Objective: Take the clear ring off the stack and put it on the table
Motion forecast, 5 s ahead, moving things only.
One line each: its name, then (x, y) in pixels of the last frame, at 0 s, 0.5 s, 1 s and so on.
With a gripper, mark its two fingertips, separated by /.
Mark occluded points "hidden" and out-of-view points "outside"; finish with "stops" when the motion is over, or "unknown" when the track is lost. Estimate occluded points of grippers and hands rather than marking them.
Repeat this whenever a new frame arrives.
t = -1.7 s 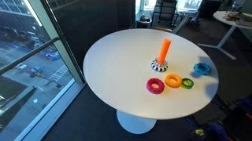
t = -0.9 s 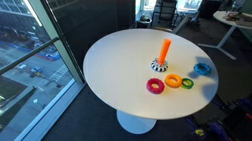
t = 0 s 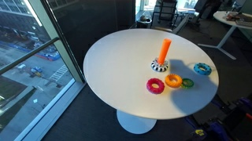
gripper: (204, 19)/(194, 23) (195, 32)/(185, 37) (195, 32)/(185, 38) (194, 42)/(185, 48) (188, 52)/(178, 58) (180, 58)/(171, 64) (171, 58)/(161, 63) (168, 56)/(157, 60) (169, 56)/(158, 60) (173, 57)/(162, 61) (178, 60)/(167, 64)

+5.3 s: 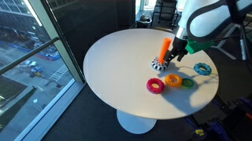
clear ring: (161, 61) (161, 61) (161, 61) (161, 61) (160, 60) (160, 59) (160, 58) (159, 57) (159, 56) (160, 56) (160, 54)
orange peg with striped base: (162, 56) (162, 56) (161, 55) (161, 54) (161, 54) (160, 53) (160, 52) (160, 51) stops
gripper: (178, 61)/(167, 65) (177, 63)/(166, 68) (173, 62)/(162, 66) (172, 62)/(161, 66) (169, 60)/(158, 63) (168, 58)/(157, 62) (168, 59)/(157, 63) (168, 58)/(156, 61) (168, 57)/(156, 60) (166, 56)/(155, 59) (166, 55)/(155, 58)

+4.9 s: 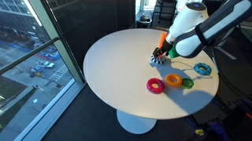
clear ring: (160, 54) (161, 50) (162, 40) (164, 27) (167, 34) (173, 44) (177, 56) (186, 62) (190, 66) (192, 70) (192, 74)
gripper: (166, 55)/(155, 58) (166, 52)/(155, 54) (167, 42)/(156, 43) (169, 29)/(157, 29) (172, 35)/(161, 36) (181, 46)/(171, 49) (184, 55)/(175, 61) (192, 60)/(185, 66) (198, 62)/(191, 69) (199, 67)/(193, 75) (198, 69)/(193, 77)

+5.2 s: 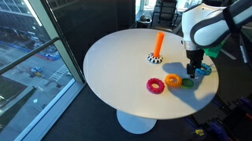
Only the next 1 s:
gripper: (199, 68)/(193, 77) (207, 60)/(202, 70) (205, 49)/(199, 57)

